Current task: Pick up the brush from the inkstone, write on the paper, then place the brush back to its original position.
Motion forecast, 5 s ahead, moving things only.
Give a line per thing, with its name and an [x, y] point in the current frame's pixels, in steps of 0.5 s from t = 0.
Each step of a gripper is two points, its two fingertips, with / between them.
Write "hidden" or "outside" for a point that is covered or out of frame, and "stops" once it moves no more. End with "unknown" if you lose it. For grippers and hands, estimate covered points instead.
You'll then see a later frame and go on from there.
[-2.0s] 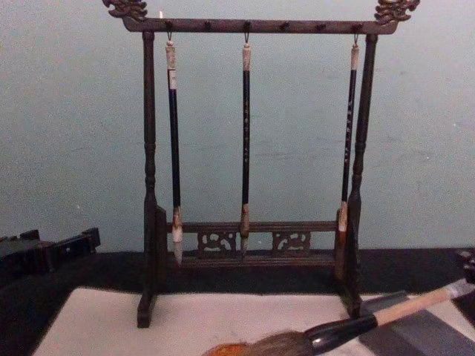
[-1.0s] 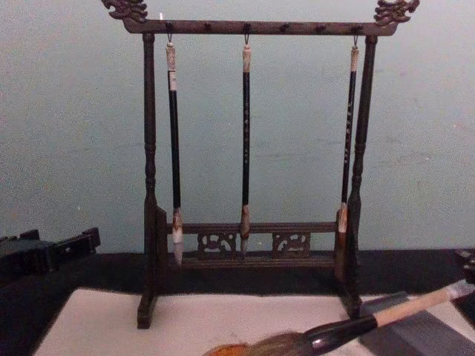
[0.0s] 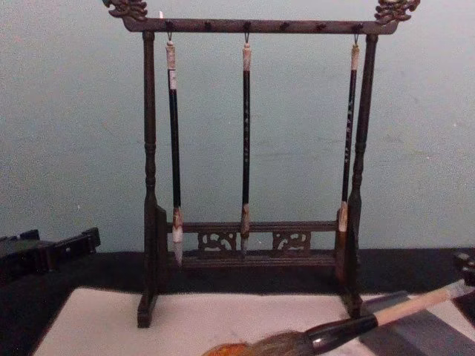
robot's right gripper: [460, 255]/outside [473, 255]/outside outside outside outside outside outside [466, 267]/outside [453, 271]/[465, 317] [443, 271]/[455, 317] [434, 267]/[446, 312]

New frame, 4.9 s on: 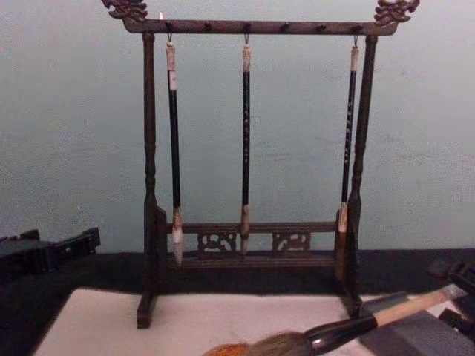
large calligraphy brush with wooden handle: [347, 330] [347, 330] [347, 330] [348, 330] [349, 332] [351, 328] [357, 310] [345, 293] [326, 302] [307, 312] [283, 329]
robot's right gripper: [435, 267]/[447, 312] [431, 266]/[443, 311] [432, 270]/[441, 307] [436, 281]/[440, 297] [437, 285]/[440, 295] [442, 284]/[444, 294] [455, 248]/[456, 256] [439, 205]/[440, 212] [397, 205]/[403, 208] [355, 200]/[360, 200] [315, 214]/[322, 210]

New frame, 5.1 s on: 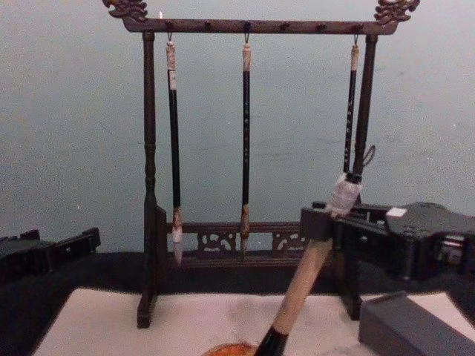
large calligraphy brush with wooden handle: [279, 332] [265, 339] [278, 323] [264, 311] [241, 349] [259, 355] [294, 355] [307, 349] [289, 334] [275, 354] [313, 355]
robot's right gripper: [308, 214]/[316, 210] [295, 220]/[303, 215] [317, 199]/[324, 195] [316, 167]/[323, 165] [277, 225]/[285, 221] [290, 247]/[297, 243] [335, 250]/[341, 246] [375, 232]/[381, 229] [365, 193]/[370, 192] [330, 237]/[336, 235] [355, 262]/[360, 260]

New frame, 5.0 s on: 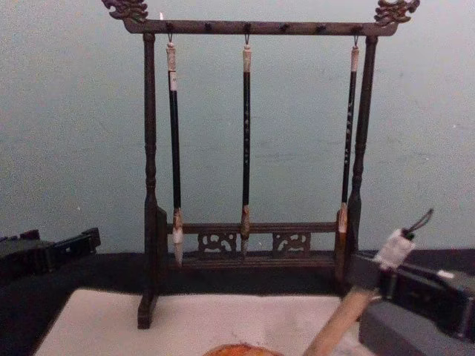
large calligraphy brush with wooden handle: [313, 355] [348, 344] [332, 303] [281, 351] [312, 352] [338, 344] [339, 293] [335, 264] [336, 269] [341, 288] [345, 302]
robot's right gripper: [355, 262]/[360, 260] [411, 233]/[415, 233] [412, 181]/[415, 182] [346, 232]/[350, 231] [358, 256]/[363, 255] [406, 245]/[409, 245] [433, 182]/[435, 186] [417, 162]/[420, 168] [415, 181]/[418, 187] [417, 210]/[420, 216] [420, 229]/[424, 235]

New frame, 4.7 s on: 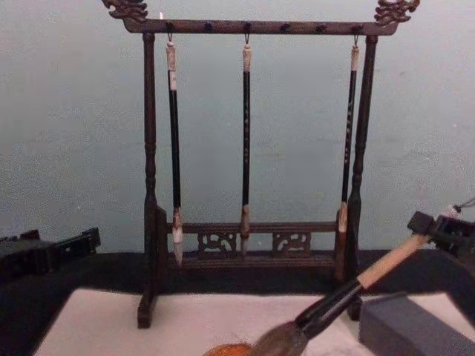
large calligraphy brush with wooden handle: [344, 296] [346, 305] [348, 311] [350, 314] [353, 318] [353, 315] stops
robot's right gripper: [418, 219]/[421, 225] [422, 235]/[425, 241] [425, 244]/[429, 250] [430, 254]/[433, 260] [436, 262]/[440, 268] [438, 265]/[442, 272] [436, 265]/[443, 276] [435, 261]/[459, 289] [440, 271]/outside [461, 280]/outside [451, 276]/outside

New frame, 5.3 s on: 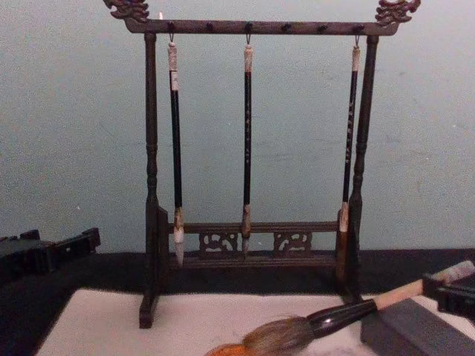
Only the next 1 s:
robot's right gripper: [428, 278]/outside [396, 293]/[452, 260] [395, 296]/[450, 261]

